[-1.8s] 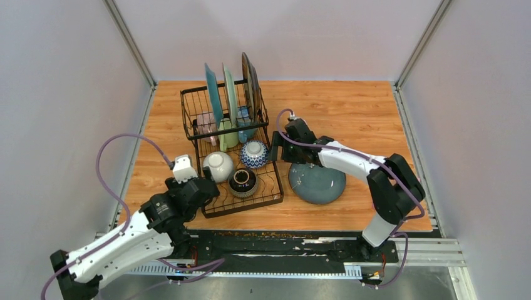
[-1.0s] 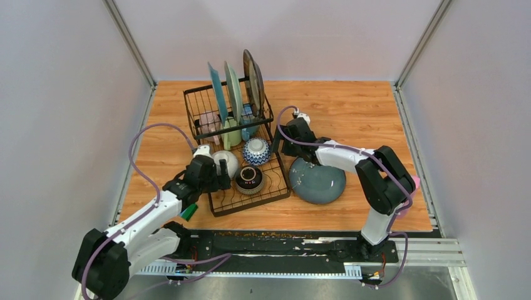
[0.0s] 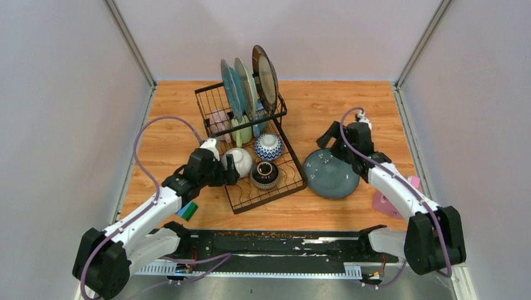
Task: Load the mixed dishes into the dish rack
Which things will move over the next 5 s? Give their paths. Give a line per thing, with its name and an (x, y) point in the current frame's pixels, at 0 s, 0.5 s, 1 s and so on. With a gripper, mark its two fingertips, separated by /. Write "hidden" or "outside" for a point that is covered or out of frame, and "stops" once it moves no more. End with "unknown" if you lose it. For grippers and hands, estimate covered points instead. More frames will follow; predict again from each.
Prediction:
large grey-blue plate: (330, 173) (330, 173) (330, 173) (330, 173) (330, 173) (329, 171) (327, 166) (327, 164) (326, 162) stops
robot's left gripper: (217, 175)/(238, 175) (217, 176)/(238, 175) (220, 178)/(240, 178) (220, 178)/(240, 178) (220, 178)/(240, 178) (220, 178)/(240, 178) (221, 178)/(240, 178) (222, 178)/(241, 178) (222, 178)/(241, 178) (223, 178)/(242, 178) (232, 176)/(249, 178)
robot's right gripper: (318, 141)/(335, 150) (342, 164)/(354, 179) (342, 176)/(350, 190) (346, 178)/(354, 190) (347, 184)/(356, 197) (341, 187)/(347, 196) (339, 181)/(342, 186) (339, 178)/(341, 181) (340, 173)/(341, 175) (342, 168)/(343, 169) (347, 169)/(348, 171)

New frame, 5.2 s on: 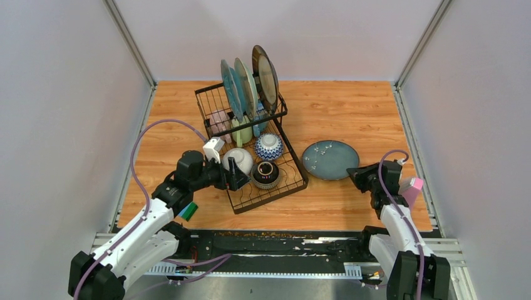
large grey-blue plate: (330, 160) (332, 154) (322, 158) (307, 168) (298, 173) (291, 176) (284, 179) (281, 180) (277, 178) (275, 173) (272, 169)
robot's left gripper: (234, 175)/(250, 178) (235, 175)/(251, 179) (238, 170)/(253, 170) (253, 175)/(267, 174) (265, 170)/(271, 170) (267, 168)/(267, 168) (264, 169)/(264, 169) (261, 171)/(261, 171) (256, 167)/(256, 167) (254, 165)/(254, 165) (251, 162)/(251, 162)
robot's right gripper: (348, 169)/(349, 170) (351, 164)/(351, 166) (346, 163)/(346, 164) (328, 170)/(329, 171) (313, 174)/(314, 175) (310, 172)/(311, 172) (304, 175)/(306, 176) (299, 178)/(301, 179) (295, 179)/(297, 180) (290, 178)/(291, 178) (288, 173)/(289, 173)

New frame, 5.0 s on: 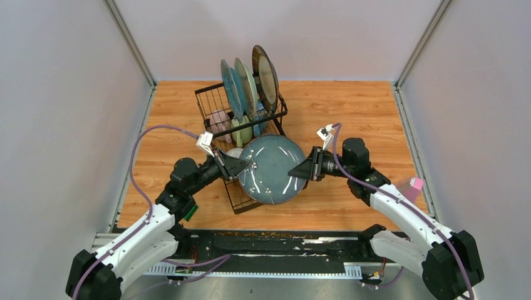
large grey-blue plate: (272, 169) (272, 171) (271, 172) (270, 172) (268, 172) (266, 176) (258, 178) (238, 156) (212, 102) (205, 68) (212, 64)
robot's left gripper: (251, 161)/(251, 161) (248, 163)/(251, 163) (249, 164)/(249, 164) (246, 164)/(246, 164) (242, 165)/(246, 165) (221, 169)/(234, 165) (195, 179)/(214, 168) (190, 184)/(208, 171) (190, 184)/(209, 171) stops
robot's right gripper: (288, 173)/(289, 173) (286, 174)/(288, 174) (286, 174)/(288, 174) (285, 171)/(286, 171) (285, 171)/(286, 171) (285, 173)/(287, 173) (277, 178)/(279, 176) (259, 157)/(261, 155) (233, 105)/(237, 103) (225, 79)/(229, 78) (226, 76)/(229, 75)

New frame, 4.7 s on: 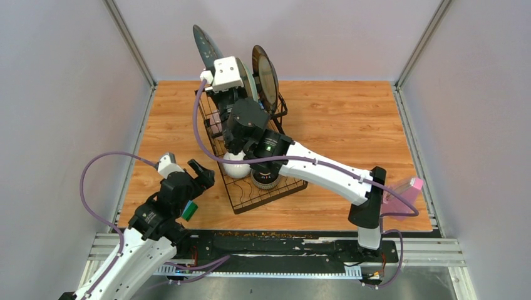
large grey-blue plate: (212, 59) (212, 68) (213, 76) (215, 81) (215, 86) (216, 88) (217, 92) stops
robot's right gripper: (229, 73)/(232, 72) (222, 79)/(225, 79) (225, 83)/(228, 83) (225, 88)/(228, 88) (225, 92)/(228, 92) (226, 94)/(229, 93) (221, 85)/(226, 84) (220, 86)/(224, 85) stops

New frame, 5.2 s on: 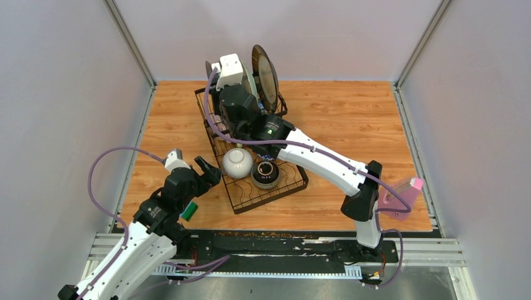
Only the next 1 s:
robot's right gripper: (216, 88)/(221, 87) (214, 86)/(223, 84) (253, 84)/(272, 79)

